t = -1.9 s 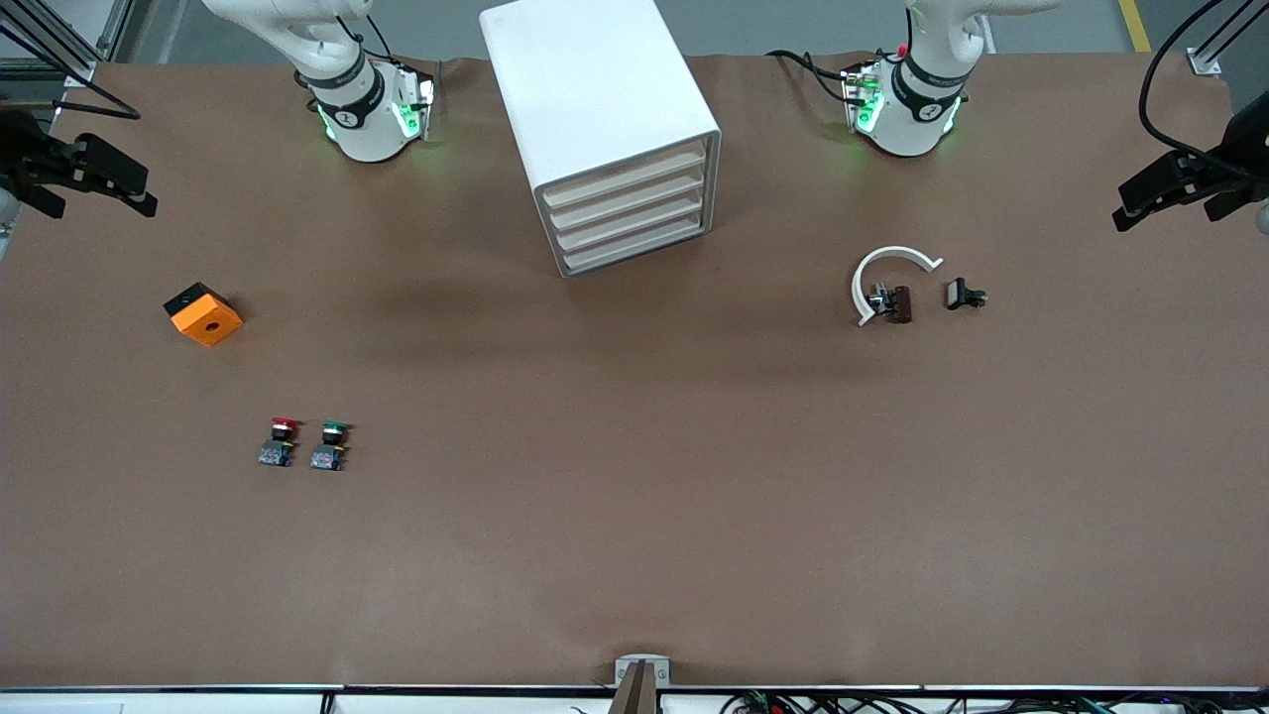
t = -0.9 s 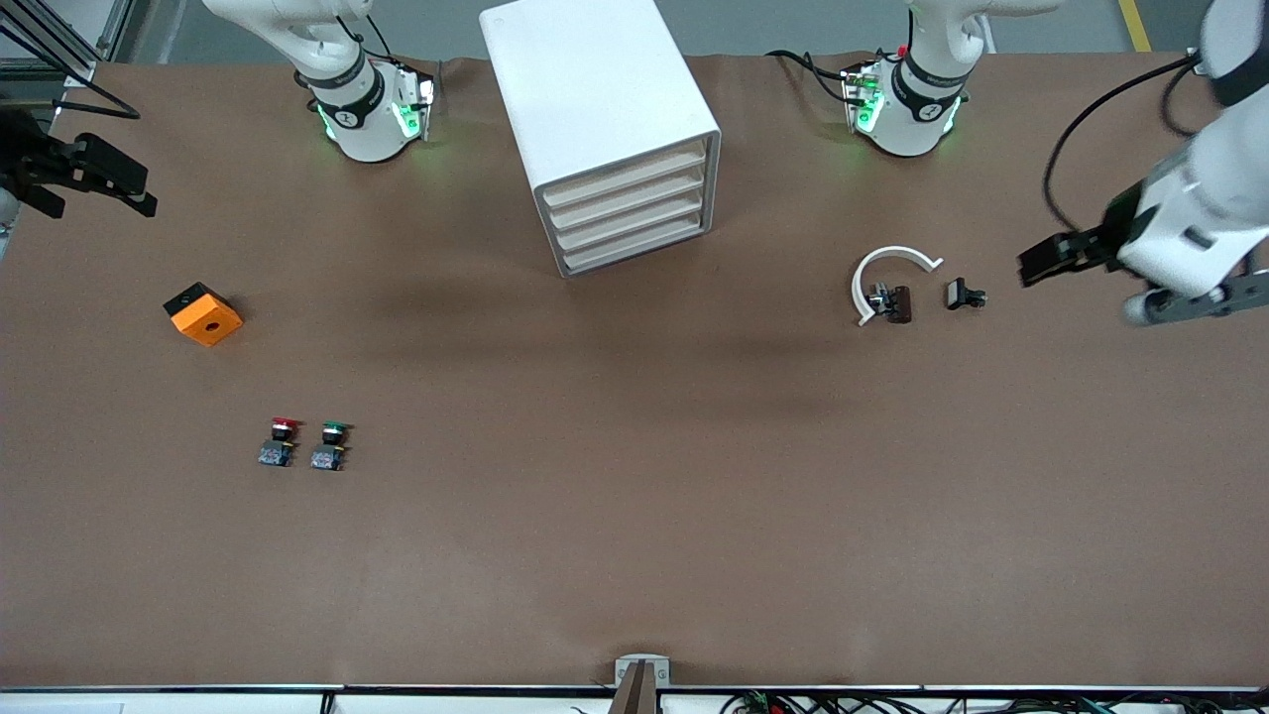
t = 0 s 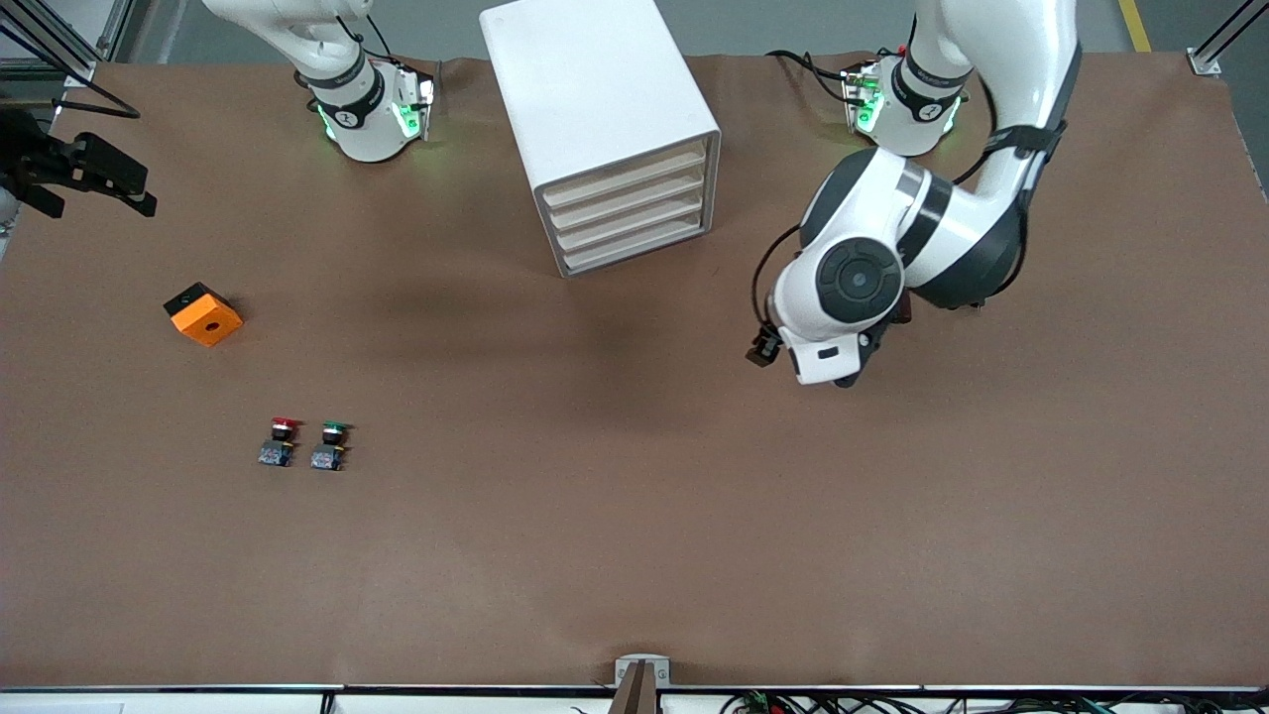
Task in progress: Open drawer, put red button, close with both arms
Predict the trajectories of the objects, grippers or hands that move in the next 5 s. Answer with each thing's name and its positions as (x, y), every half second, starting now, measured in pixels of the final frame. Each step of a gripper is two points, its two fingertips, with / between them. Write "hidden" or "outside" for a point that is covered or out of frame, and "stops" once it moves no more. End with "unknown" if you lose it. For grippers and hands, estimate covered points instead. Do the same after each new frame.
white cabinet drawer: (609, 157) (609, 157) (609, 157) (609, 157) (609, 157) (609, 157) (609, 157) (609, 157) (609, 157) (609, 158) (620, 180)
robot's left gripper: (761, 341)/(792, 287) (706, 360)/(703, 303) (665, 351)/(652, 303) (637, 325)/(626, 281) (622, 284)/(615, 243) (624, 248)/(621, 213) (621, 228)/(620, 203) (617, 209)/(616, 188) (619, 204)/(618, 196) (620, 204)/(620, 198) (634, 232)/(634, 226)
robot's right gripper: (65, 210)/(151, 209) (65, 210)/(151, 209) (65, 210)/(151, 208) (77, 217)/(161, 215) (116, 312)/(194, 312) (166, 402)/(230, 405) (202, 428)/(260, 430) (223, 439)/(277, 442) (241, 444)/(293, 447) (259, 446)/(288, 448) (258, 451)/(282, 452)

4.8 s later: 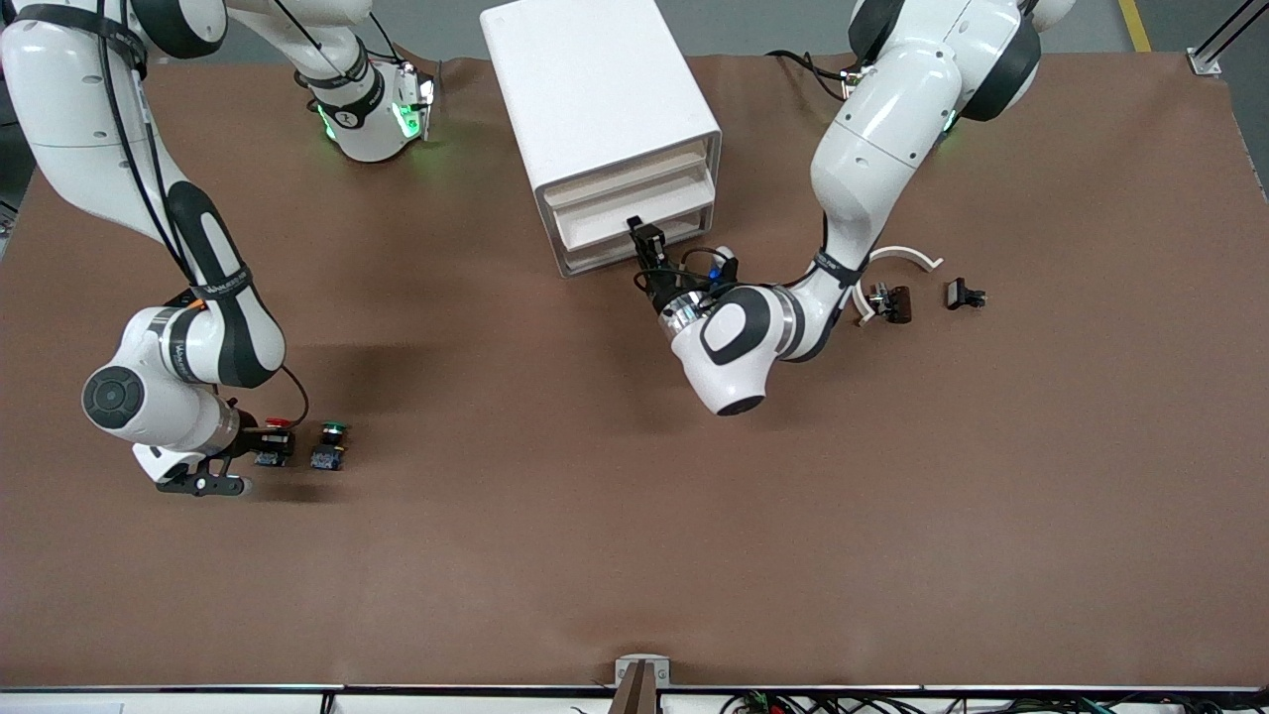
red push button: (274, 442) (244, 442) (282, 404) (394, 360) hidden (613, 260) (627, 245) hidden hidden hidden hidden
white cabinet drawer: (617, 173) (628, 197) (636, 212) stops
robot's left gripper: (629, 222)/(629, 216) (642, 248)/(642, 242) (650, 267)/(649, 259) (661, 310)/(659, 275) (753, 390)/(755, 334) (860, 400)/(881, 336) (972, 356)/(1022, 307) (1048, 296)/(1113, 259) (1078, 280)/(1147, 253) (1101, 275)/(1176, 249) (1104, 260)/(1183, 238)
robot's right gripper: (261, 448)/(285, 449) (233, 449)/(260, 450) (266, 407)/(296, 411) (368, 362)/(396, 373) (501, 296)/(524, 314) (584, 245)/(602, 267) (606, 224)/(623, 246) (612, 217)/(628, 239) (619, 226)/(634, 248) stops

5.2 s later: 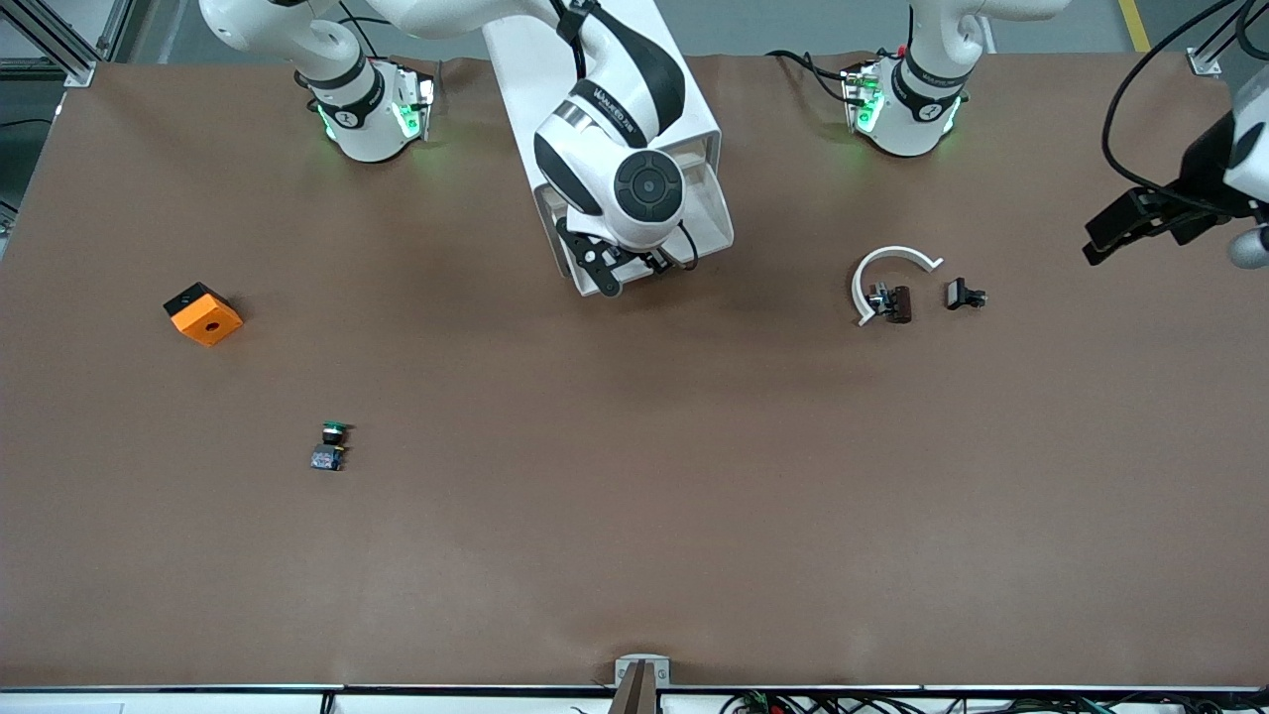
red push button: hidden hidden (631, 238) (631, 238) (631, 238) (631, 238) (631, 238) (625, 226) (613, 201) hidden hidden
white cabinet drawer: (637, 216) (637, 216) (637, 216) (637, 216) (637, 216) (637, 216) (637, 216) (631, 204) (619, 177) (609, 157) (609, 157)
robot's left gripper: (1091, 259)/(1171, 239) (1076, 259)/(1157, 244) (1060, 245)/(1142, 233) (1040, 237)/(1125, 232) (915, 325)/(986, 323) (769, 358)/(828, 351) (695, 329)/(748, 313) (649, 287)/(699, 270) (621, 245)/(670, 228) (605, 222)/(654, 205) (618, 261)/(667, 237)
robot's right gripper: (616, 214)/(648, 257) (618, 207)/(656, 256) (480, 183)/(537, 224) (273, 210)/(340, 222) (104, 253)/(180, 251) (79, 250)/(159, 250) (68, 246)/(150, 245) (65, 242)/(148, 242) (66, 242)/(148, 242) (65, 241)/(147, 241) (43, 233)/(124, 237)

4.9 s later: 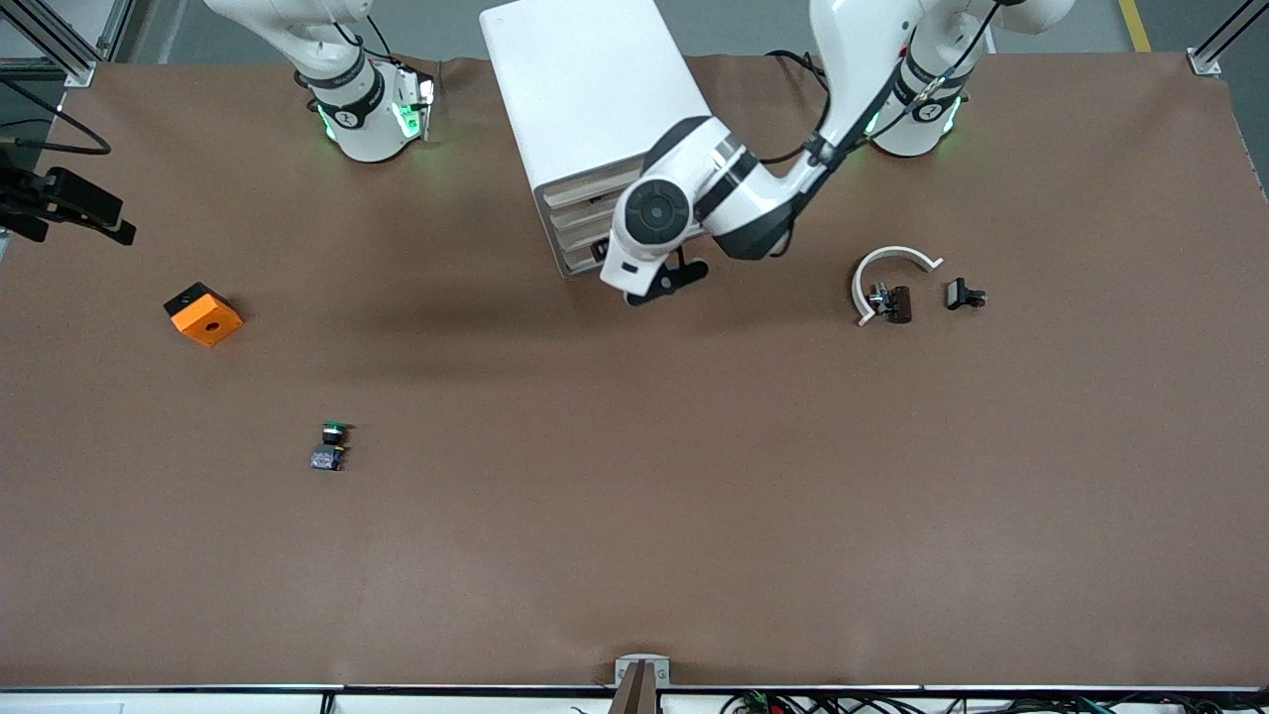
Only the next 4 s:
robot's left gripper: (610, 246)/(659, 224) (724, 346)/(774, 311) (864, 384)/(918, 343) (1008, 349)/(1079, 316) (1116, 251)/(1204, 234) (1123, 222)/(1214, 208) (1100, 218)/(1188, 207) (1061, 219)/(1144, 212) (1052, 232)/(1134, 226)

